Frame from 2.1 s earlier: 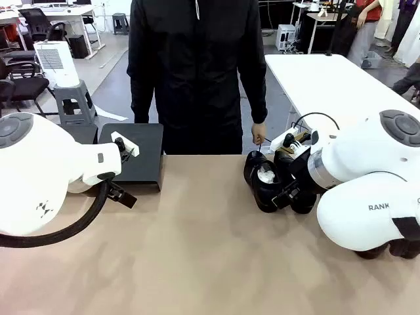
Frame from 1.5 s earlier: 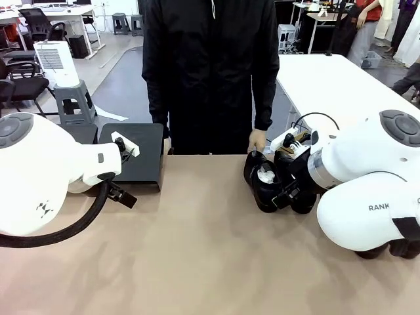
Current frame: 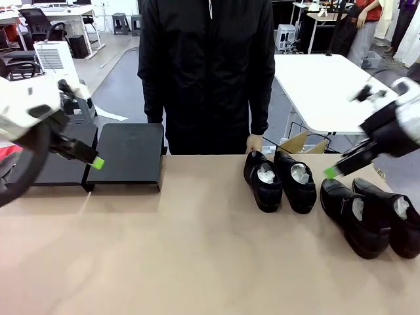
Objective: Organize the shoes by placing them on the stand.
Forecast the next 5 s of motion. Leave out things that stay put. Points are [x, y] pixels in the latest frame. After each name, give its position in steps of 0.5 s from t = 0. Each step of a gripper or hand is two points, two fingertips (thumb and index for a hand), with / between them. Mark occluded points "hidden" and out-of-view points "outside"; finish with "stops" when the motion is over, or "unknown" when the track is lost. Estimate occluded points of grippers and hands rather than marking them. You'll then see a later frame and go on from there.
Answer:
black leather shoe: [263, 182] [263, 182] [263, 182] [263, 182] [261, 178] [249, 147] [233, 108] [228, 101] [223, 94] [231, 92] [230, 88]
small wooden shoe brush: hidden hidden hidden hidden hidden hidden hidden hidden [194, 81] [225, 80] [224, 78]
hand on the left: outside outside outside outside outside outside outside outside [193, 70]/[196, 78] [225, 69]/[235, 68] [223, 68]/[233, 68]
hand on the right: [247, 152]/[253, 154] [246, 152]/[253, 154] [246, 158]/[260, 159] [247, 168]/[273, 168] [247, 168]/[279, 169] [243, 134]/[254, 146] [238, 93]/[220, 119] [239, 84]/[225, 113] [240, 76]/[230, 108] [247, 75]/[236, 108] [249, 72]/[233, 105]
robot's left gripper: [100, 166]/[74, 156] [46, 156]/[27, 153] [48, 149]/[29, 148] [45, 149]/[25, 148] stops
robot's right gripper: [343, 161]/[325, 174] [399, 147]/[385, 150] [403, 150]/[393, 151] [408, 152]/[396, 153] [408, 152]/[396, 153] [408, 152]/[396, 153] [412, 155]/[394, 159] [410, 183]/[380, 191] [417, 199]/[399, 204] [394, 215]/[380, 218] [397, 212]/[383, 215]

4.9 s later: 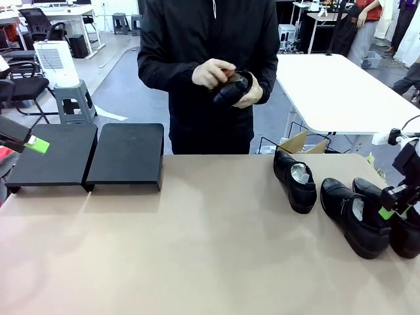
black leather shoe with strap: [355, 218] [355, 218] [355, 218] [355, 218] [355, 218] [355, 218] [354, 211] [361, 198] [364, 185] [330, 199] [275, 230]
black leather shoe: [231, 89] [226, 84] [229, 81] [231, 77] [232, 76] [226, 83] [218, 93] [217, 101] [217, 108] [220, 111] [225, 110]
small wooden shoe brush: [226, 77] [217, 78] [218, 74] [219, 70] [220, 67] [220, 70] [222, 82] [220, 91] [222, 98] [223, 101] [224, 102]
hand on the left: [226, 68]/[236, 68] [214, 68]/[222, 70] [215, 64]/[224, 66] [216, 61]/[225, 62] [217, 58]/[227, 60] [220, 61]/[230, 67] [226, 73]/[236, 81] [226, 79]/[235, 88] [227, 87]/[235, 96] stops
hand on the right: [249, 73]/[234, 106] [249, 71]/[230, 100] [250, 71]/[229, 96] [251, 71]/[229, 93] [250, 72]/[230, 91] [241, 75]/[233, 96] [236, 79]/[233, 104] [235, 84]/[233, 109] [235, 87]/[234, 114] [234, 89]/[237, 116] [233, 90]/[240, 116]
robot's right gripper: [398, 212]/[383, 215] [392, 218]/[376, 220] [393, 220]/[377, 221] [388, 223]/[372, 224] [386, 228]/[374, 229] [380, 229]/[379, 229] [380, 218]/[379, 218] [401, 194]/[399, 194] [396, 203]/[394, 203] [348, 217]/[346, 216] [266, 262]/[264, 262]

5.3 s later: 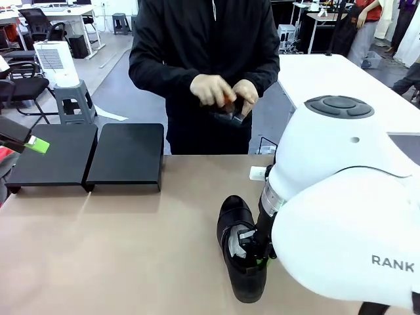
black leather shoe with strap: [241, 249] [234, 250] [227, 251] [222, 252] stops
black leather shoe: [227, 110] [231, 103] [235, 96] [239, 90] [244, 87] [249, 82] [252, 78] [251, 81] [250, 88] [251, 91] [253, 91]
small wooden shoe brush: [224, 102] [226, 94] [227, 85] [229, 77] [233, 71] [235, 64] [235, 60] [232, 63] [230, 71] [230, 72] [230, 78]
hand on the left: [226, 90]/[235, 99] [225, 82]/[233, 91] [225, 74]/[231, 83] [225, 67]/[231, 75] [229, 62]/[238, 65] [232, 55]/[242, 55] [232, 49]/[243, 48] [232, 52]/[243, 51] [234, 60]/[245, 60] [235, 62]/[246, 62] [236, 67]/[247, 70]
hand on the right: [233, 91]/[242, 116] [240, 87]/[244, 111] [248, 82]/[245, 107] [255, 79]/[247, 102] [260, 81]/[253, 99] [262, 77]/[247, 89] [262, 69]/[233, 77] [264, 72]/[231, 84] [265, 79]/[227, 97] [266, 84]/[232, 106] [259, 82]/[244, 111]
robot's left gripper: [45, 150]/[25, 148] [45, 150]/[25, 148] [45, 150]/[25, 148] [45, 150]/[25, 148] [45, 150]/[25, 148] [45, 150]/[25, 148] [55, 152]/[34, 150] [148, 200]/[115, 196] [164, 222]/[129, 214] [247, 254]/[206, 239] [260, 254]/[219, 245]
robot's right gripper: [262, 264]/[260, 264] [246, 267]/[244, 267] [246, 266]/[229, 263] [260, 260]/[224, 254] [263, 262]/[223, 255] [262, 262]/[223, 255] [323, 185]/[283, 179] [395, 185]/[356, 172] [415, 197]/[375, 180] stops

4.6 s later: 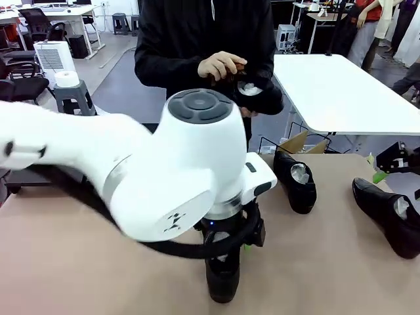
black leather shoe with strap: [222, 252] [222, 252] [222, 252] [222, 252] [222, 252] [223, 252] [208, 236] [155, 215] [127, 201] [81, 169] [87, 154]
black leather shoe: [251, 91] [254, 91] [258, 92] [261, 93] [257, 85] [249, 83] [252, 87] [253, 89] [254, 89] [255, 85] [243, 91]
small wooden shoe brush: [230, 72] [231, 79] [230, 83] [232, 75] [228, 77] [230, 72] [235, 72] [238, 78] [234, 75] [191, 79] [186, 89]
hand on the left: [236, 62]/[247, 62] [236, 68]/[248, 71] [236, 70]/[246, 74] [236, 64]/[247, 63] [229, 66]/[232, 75] [228, 63]/[238, 63] [235, 63]/[246, 63] [242, 67]/[253, 70] [235, 64]/[245, 65] [192, 68]/[194, 76] [186, 79]/[189, 89]
hand on the right: [266, 85]/[234, 108] [257, 82]/[246, 111] [254, 79]/[255, 113] [265, 79]/[247, 110] [266, 76]/[241, 89] [264, 73]/[230, 94] [266, 77]/[239, 105] [269, 80]/[248, 112] [268, 78]/[239, 107] [266, 70]/[236, 94] [261, 71]/[228, 97]
robot's left gripper: [249, 249]/[208, 235] [265, 261]/[223, 252] [271, 271]/[230, 263] [262, 267]/[230, 262] [255, 266]/[238, 264] [242, 265]/[240, 265] [255, 253]/[253, 253] [160, 221]/[158, 221] [150, 220]/[149, 219] [89, 179]/[87, 178] [97, 164]/[95, 164]

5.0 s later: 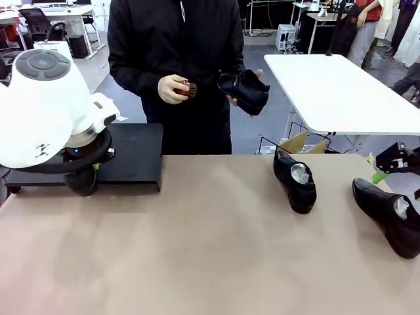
black leather shoe with strap: [87, 154] [90, 136] [97, 139] [103, 142] stops
black leather shoe: [243, 91] [251, 98] [256, 144] [259, 181] stops
black leather shoe: [295, 182] [295, 182] [295, 182] [295, 182] [295, 182] [295, 182] [295, 182] [295, 182] [295, 182] [299, 174] [283, 127]
small wooden shoe brush: [186, 89] [192, 89] [194, 93] [196, 96] [196, 96] [193, 98] [184, 98] [188, 96] [197, 96] [198, 97] [201, 99]
hand on the left: [186, 79]/[189, 89] [195, 80]/[195, 90] [197, 84]/[195, 95] [199, 87]/[196, 98] [199, 88]/[197, 99] [196, 90]/[194, 101] [186, 89]/[188, 100] [190, 87]/[191, 98] [200, 87]/[198, 98] [201, 88]/[198, 100] [203, 89]/[203, 101]
hand on the right: [261, 71]/[228, 97] [242, 79]/[264, 90] [252, 126]/[271, 137] [260, 164]/[277, 174] [260, 165]/[277, 175] [249, 141]/[253, 145] [234, 142]/[236, 147] [246, 142]/[250, 146] [270, 158]/[297, 171] [287, 158]/[316, 167] [281, 111]/[292, 125]
robot's left gripper: [97, 164]/[95, 164] [99, 146]/[97, 146] [110, 152]/[109, 151] [111, 154]/[110, 153] [114, 153]/[107, 152] [120, 147]/[98, 144] [124, 147]/[93, 143] [125, 146]/[94, 142] [127, 148]/[96, 145] [132, 158]/[94, 158] [135, 160]/[97, 160]

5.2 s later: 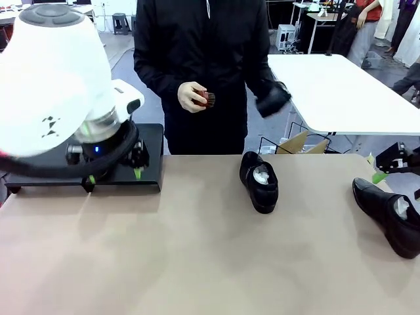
black leather shoe: [271, 98] [241, 87] [235, 84] [229, 78] [236, 82] [236, 80] [237, 78] [239, 74] [241, 71] [236, 67] [230, 71]
small wooden shoe brush: [204, 99] [186, 100] [186, 93] [215, 69] [229, 72] [229, 68] [227, 69] [228, 63] [228, 59] [222, 57] [220, 60]
hand on the left: [206, 90]/[207, 102] [188, 91]/[189, 102] [187, 85]/[188, 95] [213, 60]/[221, 58] [230, 61]/[239, 62] [228, 57]/[237, 58] [225, 58]/[234, 58] [226, 53]/[234, 52] [225, 52]/[233, 50] [222, 48]/[230, 48] [222, 51]/[231, 56]
hand on the right: [274, 83]/[276, 103] [256, 86]/[241, 102] [252, 83]/[235, 100] [252, 70]/[233, 96] [257, 69]/[240, 99] [258, 68]/[239, 96] [259, 70]/[238, 94] [260, 71]/[237, 90] [256, 70]/[235, 88] [249, 67]/[236, 85] [241, 68]/[240, 85]
robot's left gripper: [138, 177]/[98, 179] [141, 214]/[98, 226] [144, 210]/[102, 221] stops
robot's right gripper: [415, 197]/[375, 180] [415, 197]/[375, 180] [389, 181]/[348, 175] [415, 197]/[371, 194] outside/[376, 199] [419, 208]/[375, 204] [409, 217]/[368, 213] [399, 216]/[361, 213] [400, 216]/[363, 214] [394, 221]/[365, 217] [386, 222]/[375, 222]

